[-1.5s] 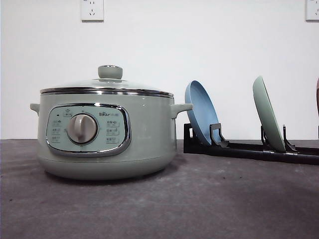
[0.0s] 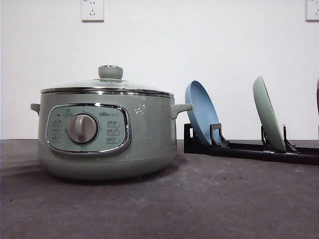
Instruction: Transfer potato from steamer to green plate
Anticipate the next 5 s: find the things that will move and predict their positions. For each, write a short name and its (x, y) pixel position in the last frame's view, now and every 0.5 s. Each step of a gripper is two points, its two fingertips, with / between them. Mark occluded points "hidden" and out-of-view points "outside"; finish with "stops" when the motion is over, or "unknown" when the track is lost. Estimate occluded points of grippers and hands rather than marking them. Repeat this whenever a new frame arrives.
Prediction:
green plate: (269, 114) (269, 114) (269, 114) (269, 114) (269, 114) (269, 114) (269, 114) (269, 114) (269, 94) (271, 61) (289, 26)
right gripper: outside outside outside outside outside (244, 58)/(278, 74) (246, 74)/(269, 83) (250, 82)/(264, 85) (252, 63)/(263, 62) (253, 36)/(263, 33) outside

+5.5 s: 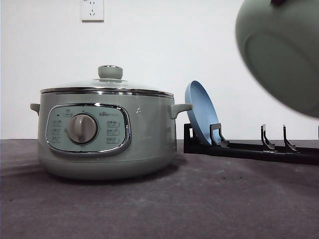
green plate: (293, 54) (285, 120) (277, 178) (270, 200) stops
left gripper: outside outside outside outside outside outside outside outside (76, 47)/(114, 34) (95, 74)/(130, 68) (98, 79)/(130, 77)
right gripper: (275, 5)/(282, 1) (267, 101)/(275, 92) (255, 187)/(262, 176) (227, 194)/(244, 184) (198, 78)/(245, 90) (233, 6)/(278, 35) outside outside outside outside outside

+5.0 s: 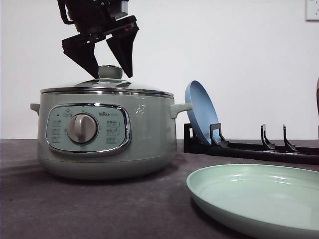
glass steamer lid: (107, 85) (104, 68) (101, 50) (98, 37) (75, 39) (29, 44) (3, 46) stops
left gripper: (98, 79)/(130, 77) (95, 57)/(125, 57) (92, 35)/(119, 36) (89, 19)/(115, 21) (67, 21)/(93, 24) (23, 28)/(44, 32) (0, 30)/(16, 34) stops
right gripper: outside outside outside outside outside outside outside outside (108, 46)/(142, 63) (94, 80)/(128, 90) (93, 112)/(123, 118)

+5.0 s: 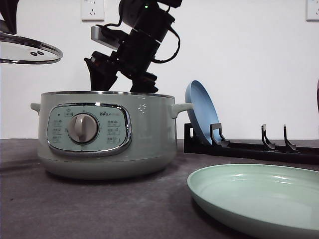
brown potato: hidden hidden hidden hidden (140, 30) hidden (273, 26) (287, 135) (285, 172) (284, 185) (284, 186)
right gripper: (93, 112)/(123, 118) (92, 127)/(120, 131) (94, 128)/(117, 132) (96, 127)/(115, 130) (118, 49)/(141, 47) outside outside (262, 137)/(293, 130) (258, 172)/(289, 166) (256, 167)/(290, 165) (253, 76)/(297, 92)

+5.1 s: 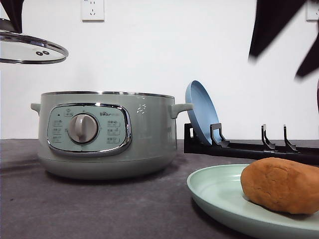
glass steamer lid: (6, 45) (7, 45) (8, 44) (31, 43) (74, 43) (94, 40) (100, 47) (103, 67) (106, 81) (108, 83) (109, 83)
left gripper: (0, 29)/(20, 33) (0, 28)/(21, 32) (0, 28)/(22, 32) (22, 26)/(48, 29) (65, 24)/(91, 25) (84, 21)/(111, 22) (91, 28)/(117, 30) (96, 51)/(121, 53) (99, 68)/(124, 70) (100, 72)/(125, 74) (101, 74)/(126, 76)

